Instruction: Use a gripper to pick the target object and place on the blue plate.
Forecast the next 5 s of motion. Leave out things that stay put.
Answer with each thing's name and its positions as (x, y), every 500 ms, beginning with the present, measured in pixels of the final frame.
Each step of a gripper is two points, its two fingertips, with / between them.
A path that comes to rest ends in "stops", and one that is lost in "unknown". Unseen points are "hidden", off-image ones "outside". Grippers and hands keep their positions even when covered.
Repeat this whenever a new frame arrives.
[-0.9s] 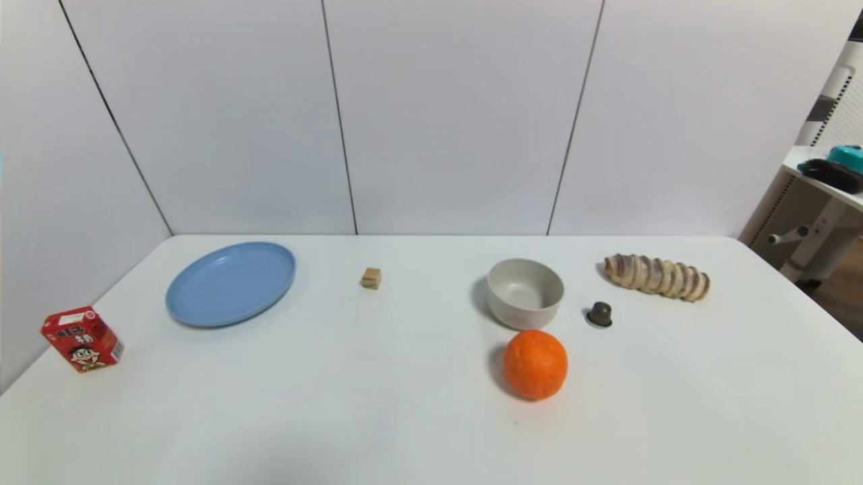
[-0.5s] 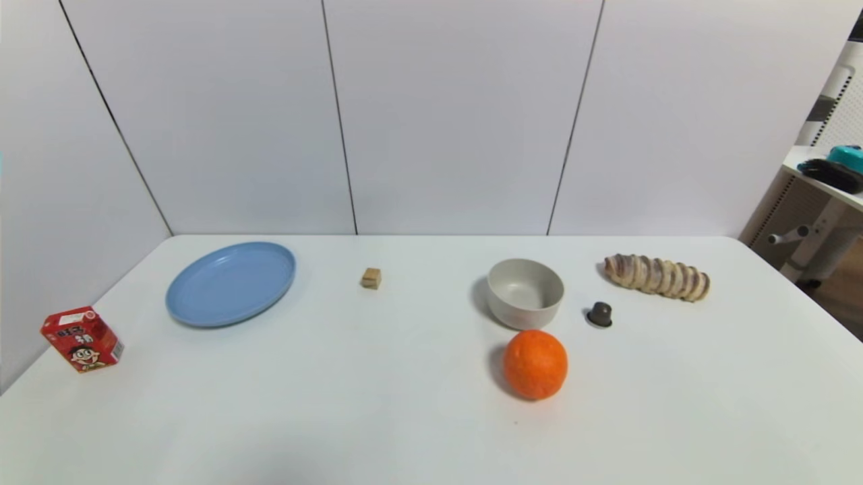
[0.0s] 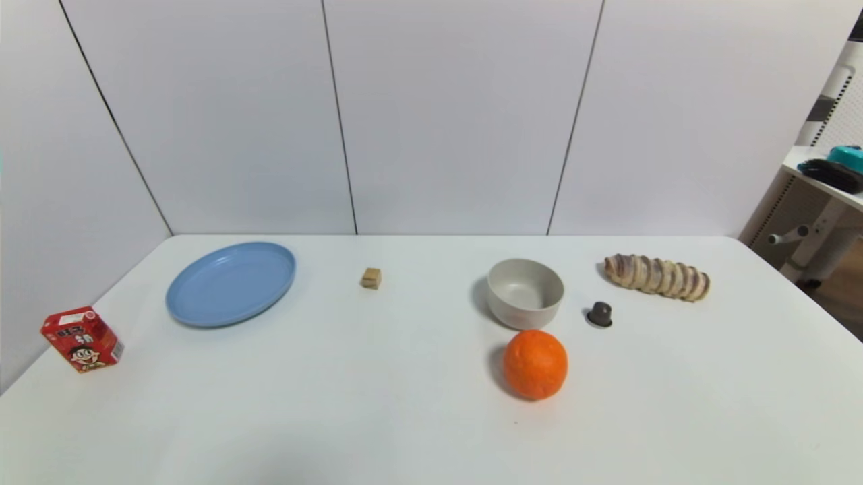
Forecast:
robot's left gripper: outside outside outside/(77, 276) (252, 97)/(330, 123) (376, 164)/(433, 186) (373, 225)/(425, 243) (349, 243)/(401, 258) (343, 258)/(395, 269) (346, 267)/(397, 274) (347, 269)/(398, 276) (356, 272)/(390, 277)

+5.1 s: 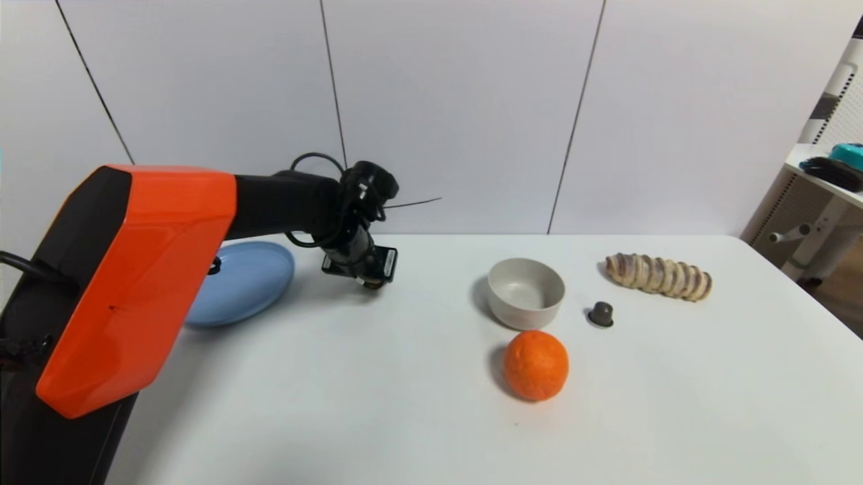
small wooden cube: (374, 279) (372, 274) (316, 228) (207, 240) (211, 262) (212, 304) stops
robot's left gripper: (362, 272)/(388, 275) (370, 271)/(380, 272) (315, 222)/(327, 222) (198, 233)/(213, 234) (204, 249)/(224, 248) (191, 246)/(241, 246) (106, 165)/(186, 170) outside/(52, 231) outside outside outside

